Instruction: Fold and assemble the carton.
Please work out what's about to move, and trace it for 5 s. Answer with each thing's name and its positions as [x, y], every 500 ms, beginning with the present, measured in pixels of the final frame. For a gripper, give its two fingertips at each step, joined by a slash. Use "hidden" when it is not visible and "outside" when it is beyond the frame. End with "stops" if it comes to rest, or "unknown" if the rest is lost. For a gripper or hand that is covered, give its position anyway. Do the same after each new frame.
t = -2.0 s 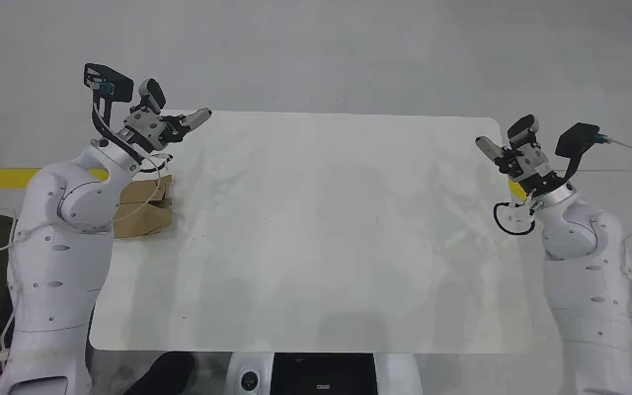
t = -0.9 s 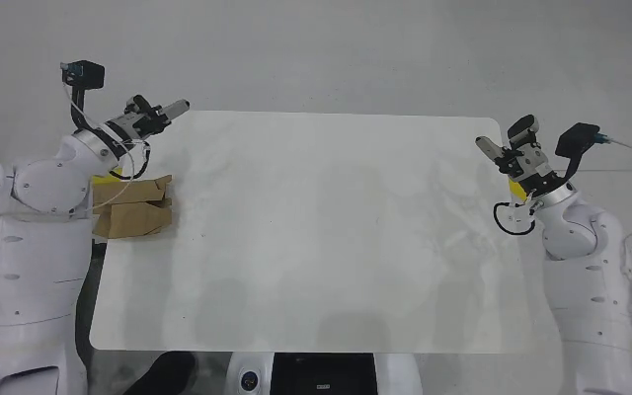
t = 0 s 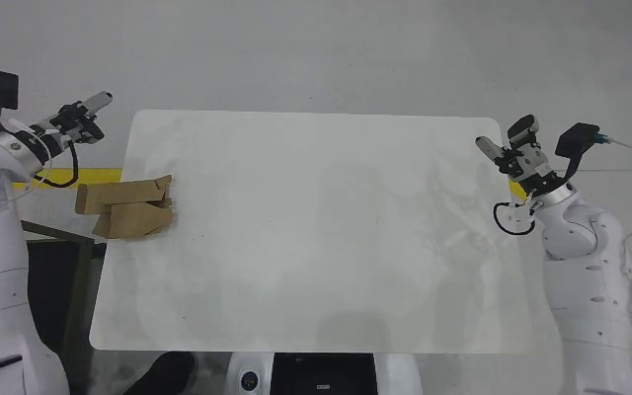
brown cardboard carton: [129, 205] [129, 205] [129, 205] [129, 205] [129, 206] [129, 196] [148, 173] [195, 156] [242, 139] [277, 139] [294, 163]
robot's left gripper: [95, 126]/[108, 94] [71, 145]/[80, 110] [52, 173]/[67, 135] [63, 212]/[90, 180] [79, 221]/[103, 190] [94, 193]/[95, 192] [85, 156]/[85, 156] [118, 133]/[118, 133] [177, 87]/[177, 87] [261, 116]/[261, 116] [288, 158]/[288, 158]

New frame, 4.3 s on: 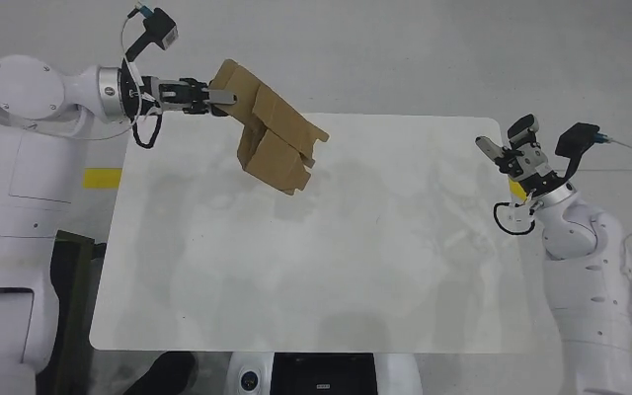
brown cardboard carton: [270, 129] [287, 153] [305, 177] [319, 198] [320, 208] [328, 222] [336, 231] [340, 235] [341, 238] [344, 230] [351, 201]
robot's left gripper: [236, 99]/[236, 99] [280, 147]/[280, 147] [294, 164]/[294, 164] [294, 164]/[294, 164] [296, 177]/[296, 177] [309, 190]/[309, 190] [324, 201]/[324, 202] [327, 199]/[327, 200] [327, 203]/[327, 203] [326, 202]/[327, 208] [316, 166]/[317, 199]
robot's right gripper: [477, 141]/[516, 117] [477, 141]/[516, 117] [477, 141]/[516, 117] [477, 141]/[516, 117] [435, 156]/[458, 131] [396, 174]/[403, 145] [360, 211]/[360, 177] [349, 239]/[342, 199] [337, 241]/[332, 223] [335, 234]/[334, 233] [343, 213]/[342, 213]

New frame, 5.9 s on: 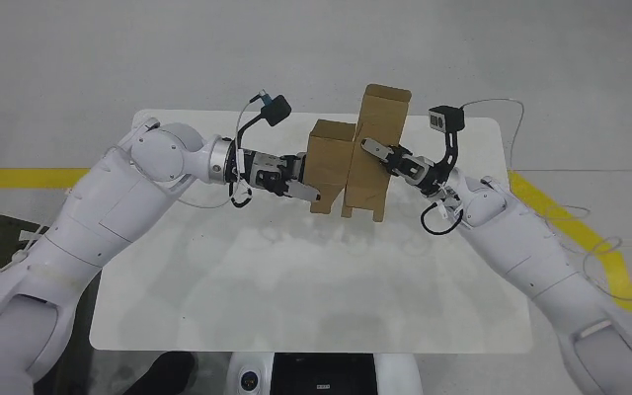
brown cardboard carton: [357, 156] [353, 155] [350, 158] [339, 198] [335, 223] [334, 242] [333, 243] [338, 229] [349, 194] [351, 169] [350, 168]
robot's left gripper: [315, 169]/[316, 198] [324, 178]/[327, 190] [322, 184]/[322, 184] [305, 212]/[305, 212] [304, 239]/[304, 239] [304, 249]/[304, 249] [302, 249]/[302, 249] [296, 237]/[305, 244] [292, 185]/[300, 190] [298, 180]/[307, 183] [294, 176]/[298, 175]
robot's right gripper: [363, 141]/[362, 140] [359, 139]/[359, 139] [366, 139]/[362, 136] [405, 166]/[389, 155] [389, 210]/[381, 194] [377, 228]/[371, 210] [363, 226]/[362, 224] [365, 220]/[365, 220] [385, 184]/[384, 184] [379, 167]/[379, 167] [379, 166]/[379, 166]

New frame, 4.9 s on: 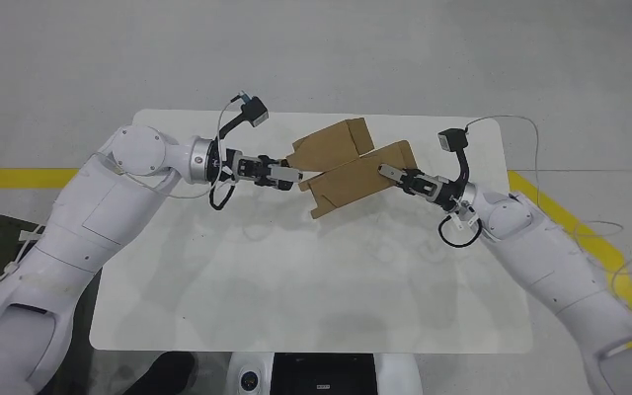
brown cardboard carton: [351, 167] [344, 170] [339, 173] [336, 174] [336, 174] [331, 168] [314, 180] [323, 197] [326, 199] [329, 202] [333, 204]
robot's left gripper: [294, 177]/[299, 177] [294, 166]/[295, 162] [292, 166]/[295, 160] [296, 168]/[301, 164] [298, 169]/[300, 167] [299, 166]/[299, 166] [299, 178]/[299, 178] [309, 196]/[310, 196] [313, 203]/[313, 203] [314, 204]/[314, 204] [316, 209]/[316, 209]
robot's right gripper: [379, 166]/[379, 166] [371, 172]/[371, 171] [366, 173]/[366, 173] [365, 173]/[365, 172] [363, 173]/[363, 173] [372, 173]/[371, 169] [407, 177]/[397, 164] [367, 192]/[357, 183] [357, 196]/[351, 187] [345, 200]/[339, 192] [341, 201]/[336, 194]

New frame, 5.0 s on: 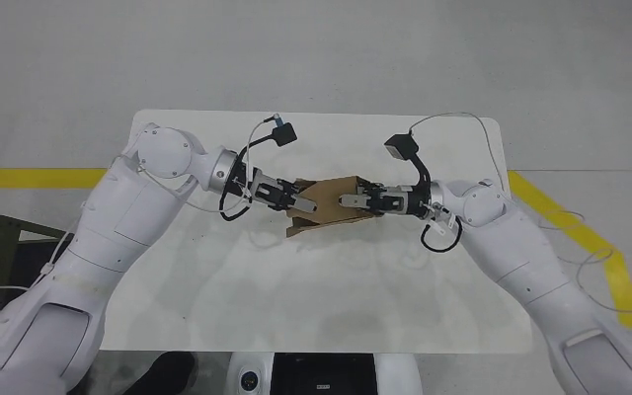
brown cardboard carton: [333, 204] [337, 208] [342, 208] [347, 201] [345, 203] [345, 205] [345, 207] [345, 208] [342, 213] [339, 217] [351, 193]
robot's left gripper: [316, 209]/[316, 209] [316, 213]/[316, 213] [313, 208]/[317, 214] [310, 203]/[306, 214] [320, 205]/[313, 211] [323, 206]/[330, 217] [323, 204]/[333, 217] [310, 195]/[315, 203] [308, 193]/[312, 201] [309, 196]/[312, 204] [312, 199]/[317, 210]
robot's right gripper: [341, 201]/[336, 194] [334, 204]/[333, 202] [334, 203]/[334, 203] [341, 195]/[341, 194] [335, 198]/[335, 198] [333, 201]/[333, 200] [334, 200]/[334, 199] [345, 193]/[345, 193] [331, 214]/[331, 214] [330, 217]/[330, 217] [348, 188]/[348, 188]

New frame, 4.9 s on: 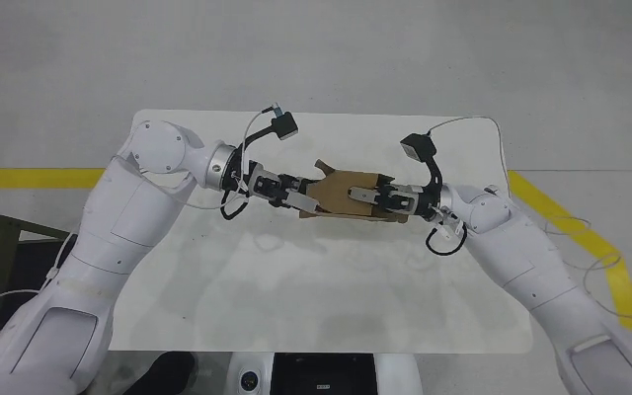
brown cardboard carton: [352, 195] [351, 186] [350, 182] [351, 181] [353, 184] [355, 189] [357, 194] [348, 200] [340, 208] [343, 203] [360, 181]
robot's left gripper: [311, 197]/[316, 208] [317, 208]/[318, 218] [319, 212]/[321, 222] [321, 217]/[320, 228] [310, 195]/[306, 206] [280, 178]/[297, 187] [278, 180]/[302, 194] [286, 183]/[307, 199] stops
robot's right gripper: [348, 191]/[348, 191] [346, 181]/[346, 180] [348, 176]/[348, 176] [350, 174]/[350, 174] [362, 171]/[362, 171] [365, 183]/[365, 183] [358, 190]/[358, 190] [347, 197]/[347, 197] [337, 208]/[336, 208] [332, 213]/[332, 213] [357, 180]/[357, 180]

